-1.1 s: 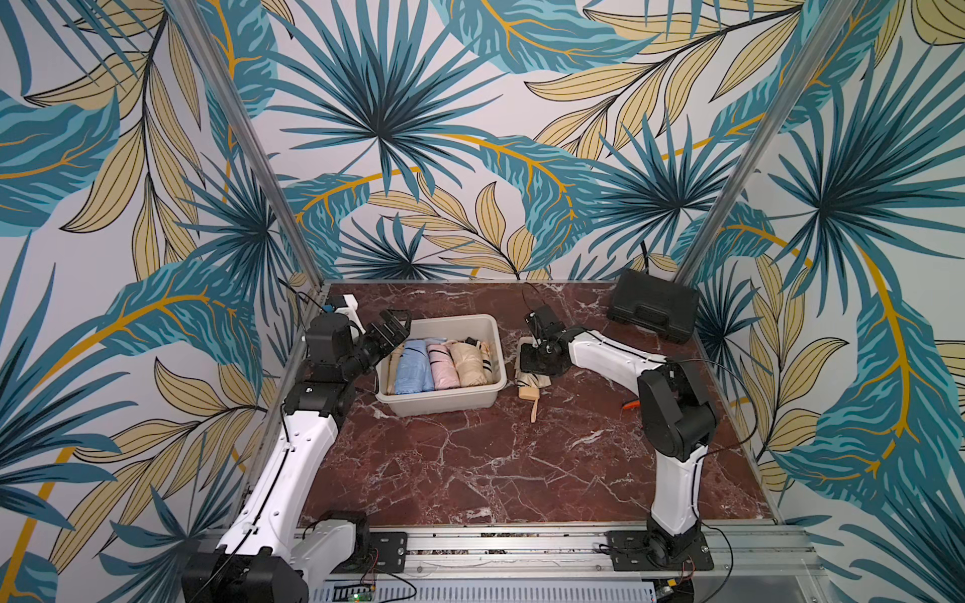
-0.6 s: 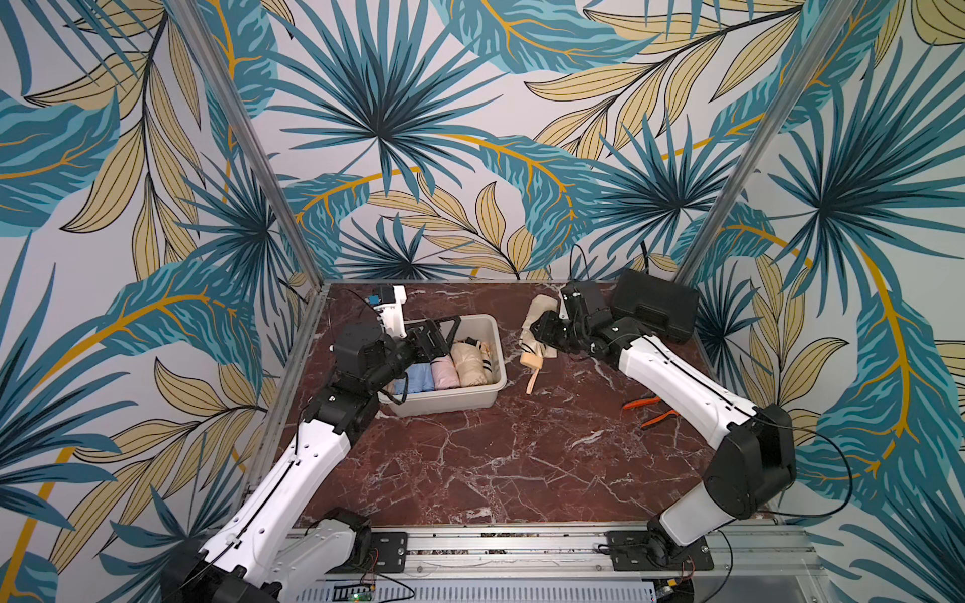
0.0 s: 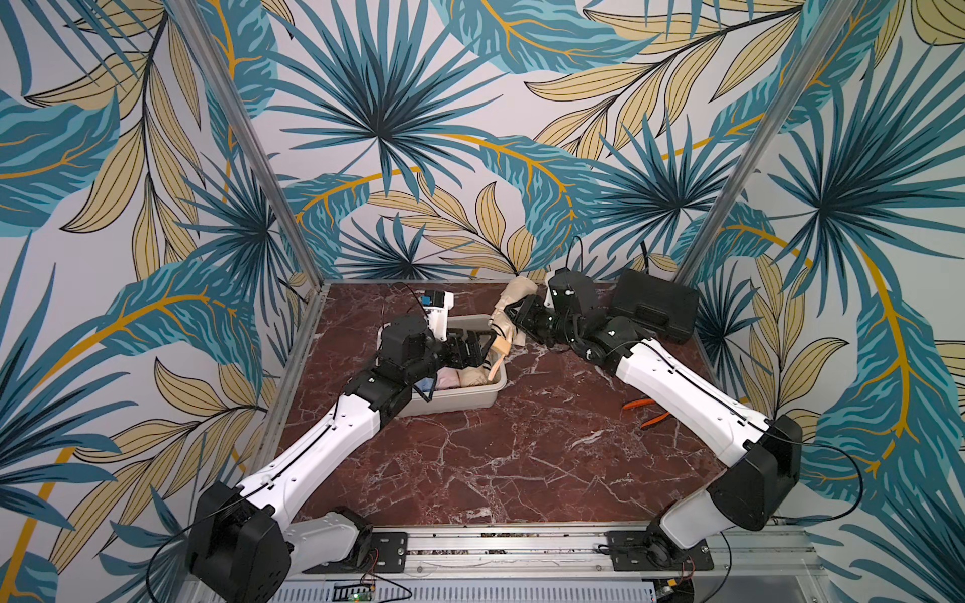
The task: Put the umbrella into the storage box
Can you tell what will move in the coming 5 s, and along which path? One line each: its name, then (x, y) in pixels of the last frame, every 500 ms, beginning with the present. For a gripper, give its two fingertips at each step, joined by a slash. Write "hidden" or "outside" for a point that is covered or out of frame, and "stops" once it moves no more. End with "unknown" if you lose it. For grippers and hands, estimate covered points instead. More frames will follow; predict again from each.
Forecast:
beige folded umbrella: (513, 314) (504, 306) (502, 310) (492, 324) (489, 348) (491, 368) (492, 374) (499, 382) (488, 371) (454, 349) (439, 359)
left gripper: (484, 362)/(496, 333) (481, 354)/(495, 326) (478, 354)/(490, 325) (470, 357)/(482, 332) (474, 363)/(481, 343) (481, 369)/(485, 352) (482, 372)/(488, 355) (471, 373)/(481, 354) (434, 368)/(439, 342) (403, 359)/(395, 331) (394, 360)/(385, 338)
right gripper: (505, 308)/(520, 326) (493, 301)/(508, 320) (489, 299)/(504, 320) (507, 310)/(523, 336) (503, 332)/(511, 354) (484, 354)/(488, 370) (479, 367)/(485, 384) (483, 374)/(489, 390) (474, 371)/(487, 375) (444, 356)/(466, 349) (427, 358)/(449, 359)

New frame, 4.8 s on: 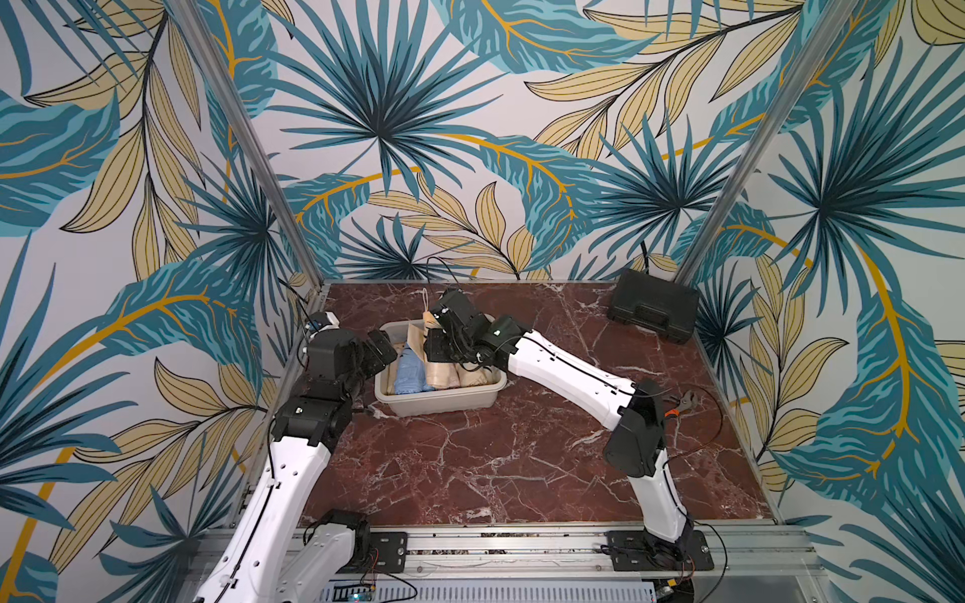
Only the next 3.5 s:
beige folded umbrella: (439, 356) (439, 365) (439, 365) (463, 363) (474, 365) stops
beige plastic storage box: (442, 365) (442, 365) (442, 365) (463, 365) (473, 365) stops
left gripper: (397, 357)/(386, 333) (391, 363)/(383, 345) (389, 368)/(384, 350) (413, 363)/(410, 347) (408, 370)/(404, 352) (393, 380)/(388, 359) stops
right gripper: (427, 354)/(449, 356) (427, 363)/(449, 365) (442, 335)/(454, 341) (498, 330)/(502, 345) (546, 353)/(552, 356) (591, 377)/(600, 366) (598, 378)/(603, 363) (601, 382)/(606, 367)

